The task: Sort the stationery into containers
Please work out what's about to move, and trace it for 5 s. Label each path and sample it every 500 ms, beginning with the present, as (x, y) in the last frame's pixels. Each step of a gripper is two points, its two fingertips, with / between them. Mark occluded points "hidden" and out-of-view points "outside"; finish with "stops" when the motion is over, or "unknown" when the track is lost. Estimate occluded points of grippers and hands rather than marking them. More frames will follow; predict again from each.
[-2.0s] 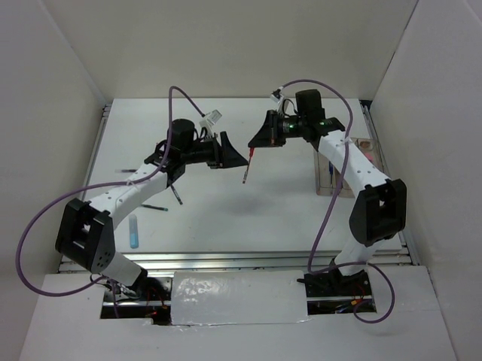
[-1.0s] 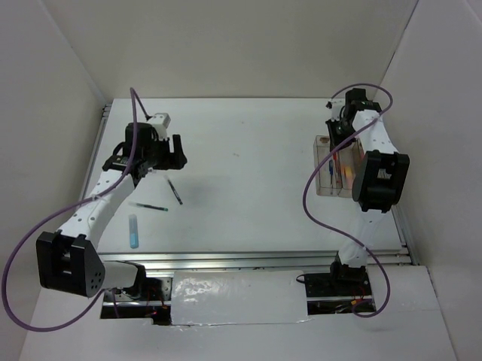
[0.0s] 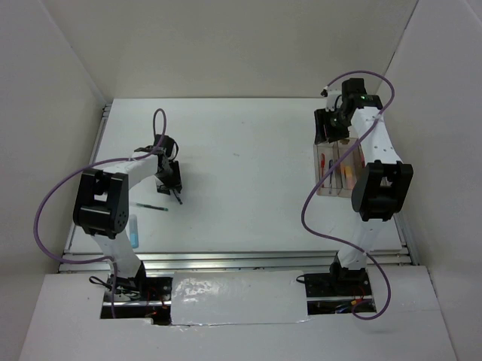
black pen: (174, 190) (195, 192) (224, 171) (246, 154) (249, 153) (305, 136) (333, 156) (331, 167) stops
robot's left gripper: (170, 193)/(179, 191) (195, 194)/(196, 194) (238, 162)/(239, 163) (246, 159)/(246, 159) (245, 160)/(247, 159) (184, 139)/(205, 139) (146, 162)/(168, 165) (140, 176)/(148, 185) (152, 198)/(153, 205) (158, 201)/(158, 208) (162, 206)/(162, 208)
robot's right gripper: (315, 143)/(328, 141) (303, 137)/(315, 136) (260, 143)/(268, 144) (248, 139)/(252, 139) (243, 141)/(243, 141) (307, 131)/(308, 131) (332, 152)/(334, 152) (328, 156)/(341, 155) (318, 152)/(332, 151) (313, 148)/(327, 147) (312, 148)/(326, 147)

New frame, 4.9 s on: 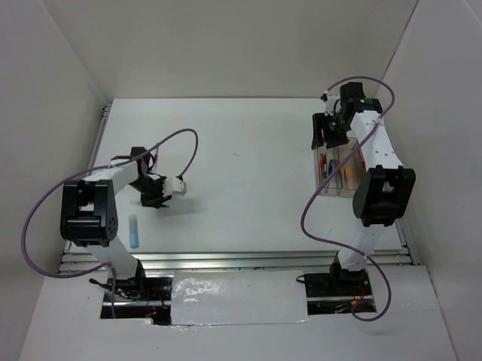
green pen: (151, 205) (173, 205) (217, 191) (239, 191) (243, 188) (244, 187) (254, 178) (291, 171) (330, 166) (327, 167) (325, 168)
robot's left gripper: (160, 204)/(160, 208) (179, 206)/(179, 208) (225, 198)/(224, 200) (249, 200)/(247, 201) (254, 198)/(253, 198) (254, 198)/(253, 199) (254, 199)/(245, 208) (249, 202)/(241, 218) (188, 116)/(209, 137) (117, 137)/(139, 139) (105, 169)/(120, 165)
robot's right gripper: (313, 148)/(326, 147) (309, 146)/(322, 145) (276, 153)/(285, 155) (252, 178)/(257, 180) (245, 182)/(246, 182) (240, 190)/(240, 189) (246, 183)/(246, 183) (318, 147)/(318, 147) (331, 155)/(331, 155) (324, 163)/(333, 163) (322, 161)/(333, 161)

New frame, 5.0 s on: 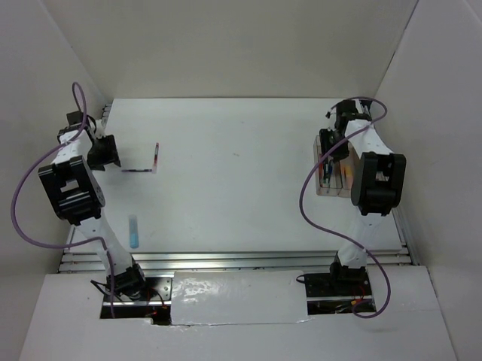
dark purple pen: (133, 171) (136, 172) (136, 173) (135, 175) (137, 175) (142, 179) (175, 151) (219, 130) (232, 129) (249, 128) (310, 137)
robot's left gripper: (105, 169)/(120, 165) (114, 173)/(127, 165) (116, 167)/(120, 165) (112, 173)/(124, 166) (130, 173)/(138, 168) (135, 175)/(136, 174) (165, 134)/(167, 133) (225, 122)/(225, 122) (232, 119)/(232, 119) (227, 126)/(232, 121) (173, 116)/(191, 116)
robot's right gripper: (322, 161)/(333, 161) (321, 159)/(331, 159) (321, 156)/(332, 156) (320, 156)/(331, 157) (320, 156)/(331, 156) (320, 155)/(331, 156) (307, 133)/(322, 130) (251, 135)/(259, 128) (231, 135)/(236, 131) (232, 135)/(232, 135) (312, 137)/(312, 137)

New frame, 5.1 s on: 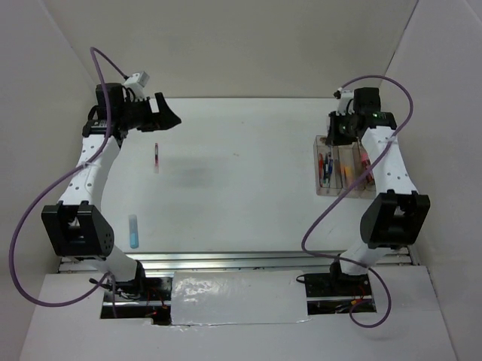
dark purple pen: (332, 141) (336, 161) (335, 169) (334, 170) (334, 170) hidden (334, 170) (334, 170) (334, 170) hidden (334, 170)
pink pen: (157, 158) (157, 158) (157, 158) (157, 158) (165, 160) (204, 173) (229, 203) (234, 206) (234, 205) hidden (331, 153)
robot's left gripper: (162, 121)/(181, 120) (150, 132)/(172, 132) (146, 136)/(165, 134) (150, 148)/(163, 146) (158, 152)/(160, 152) (209, 167)/(209, 166) (238, 198)/(238, 197) (242, 200)/(242, 200) (240, 203)/(242, 196) (175, 142)/(184, 134) (127, 156)/(147, 160)
robot's right gripper: (327, 143)/(328, 143) (333, 160)/(333, 160) (328, 161)/(336, 161) (317, 152)/(325, 151) (305, 144)/(313, 140) (274, 170)/(277, 158) (238, 214)/(233, 201) (230, 216)/(226, 209) (226, 208)/(226, 208) (250, 186)/(250, 185) (326, 141)/(326, 141)

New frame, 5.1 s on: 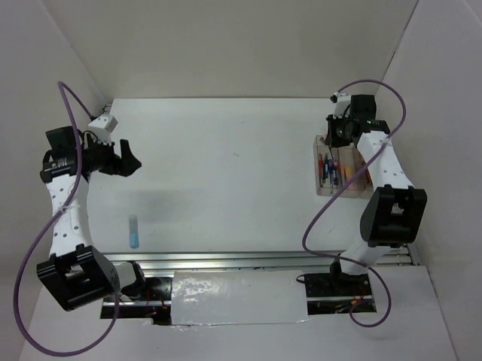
pink pen: (331, 153) (328, 161) (324, 167) (324, 167) (324, 167) (324, 167) (324, 167) (324, 167) (324, 167) (324, 167) hidden
light blue highlighter: (133, 231) (133, 231) (133, 231) (133, 231) (133, 231) (133, 231) (133, 231) (126, 234) (145, 216) (189, 192) (212, 191)
robot's left gripper: (121, 158)/(141, 163) (111, 184)/(124, 194) (111, 202)/(120, 217) (127, 227)/(140, 235) (123, 215)/(136, 218) (126, 209)/(139, 213) (119, 217)/(137, 221) (123, 221)/(132, 223) (152, 198)/(157, 199) (199, 175)/(203, 177) (223, 177)/(227, 178)
robot's right gripper: (326, 143)/(327, 142) (325, 154)/(326, 154) (321, 160)/(331, 160) (315, 147)/(326, 147) (313, 151)/(324, 151) (315, 150)/(326, 150) (317, 151)/(328, 151) (318, 152)/(329, 151) (318, 152)/(328, 151) (307, 162)/(316, 156) (276, 194)/(276, 180)

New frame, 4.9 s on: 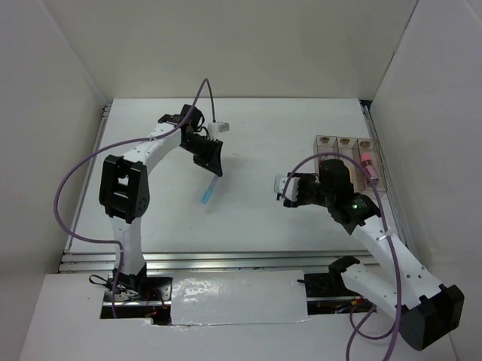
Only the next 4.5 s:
light blue highlighter: (210, 188) (220, 203) (227, 215) (230, 217) (232, 212) (291, 150) (340, 142) (350, 159) (347, 173) (346, 176)
robot's left gripper: (219, 174)/(223, 175) (239, 198)/(242, 199) (241, 202)/(245, 203) (245, 205)/(248, 206) (239, 196)/(250, 200) (182, 136)/(197, 137) (153, 146)/(168, 142) (149, 137)/(168, 137) (144, 140)/(165, 140) (132, 166)/(156, 172)
robot's right gripper: (284, 190)/(286, 177) (248, 207)/(241, 193) (237, 219)/(227, 206) (237, 219)/(227, 209) (234, 211)/(232, 208) (291, 155)/(293, 152) (352, 150)/(355, 150) (347, 165)/(350, 165) (342, 172)/(352, 172) (346, 169)/(374, 161)

